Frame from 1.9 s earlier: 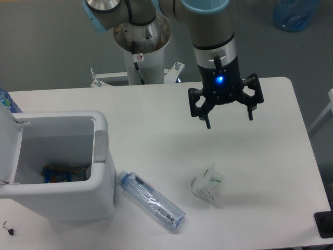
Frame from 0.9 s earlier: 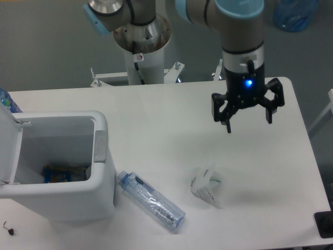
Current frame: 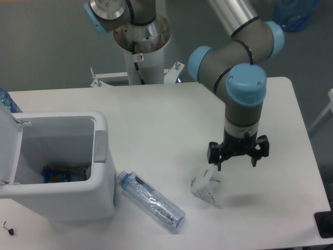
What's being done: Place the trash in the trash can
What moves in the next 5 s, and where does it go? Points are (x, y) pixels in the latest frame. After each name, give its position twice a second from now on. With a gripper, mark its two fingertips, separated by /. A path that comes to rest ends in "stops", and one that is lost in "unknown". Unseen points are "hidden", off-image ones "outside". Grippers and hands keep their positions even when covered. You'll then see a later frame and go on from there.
crumpled white plastic wrapper: (207, 186) (207, 186) (207, 186) (207, 186) (208, 190) (211, 195) (213, 200) (172, 185) (106, 164) (58, 158) (74, 170)
gripper: (253, 164)/(221, 168) (232, 174)/(202, 177) (230, 174)/(200, 176) (229, 175)/(200, 176) (218, 177)/(210, 178) (215, 178)/(215, 178) (212, 188)/(212, 188) (189, 162)/(189, 162) (101, 127)/(101, 127) (40, 124)/(39, 124) (89, 126)/(41, 120)

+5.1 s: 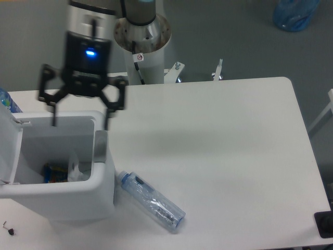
clear plastic bottle: (152, 201) (152, 201) (152, 201) (152, 201) (152, 201) (152, 201) (152, 201) (152, 201) (154, 193) (155, 188) (156, 186)
gripper: (103, 127)/(55, 122) (178, 146)/(144, 155) (190, 179)/(162, 193) (193, 197)/(167, 212) (195, 201)/(170, 217) (190, 210)/(165, 226) (190, 211)/(166, 227) (189, 210)/(166, 227) (187, 213)/(168, 226) (182, 215)/(168, 224) (182, 213)/(168, 223)

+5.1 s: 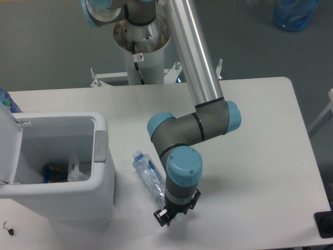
clear plastic bottle: (156, 185) (174, 179) (154, 152) (134, 124) (106, 116) (74, 133) (63, 147) (59, 158) (63, 164) (70, 166) (76, 171)
gripper: (182, 214)/(169, 223) (204, 207)/(191, 217) (223, 172)/(206, 180) (162, 138)/(137, 139) (125, 133)/(96, 132) (88, 149)/(58, 146) (70, 173)/(41, 170) (72, 178)/(43, 176) (73, 189)/(46, 188) (87, 186)/(33, 182) (163, 178)/(115, 178)

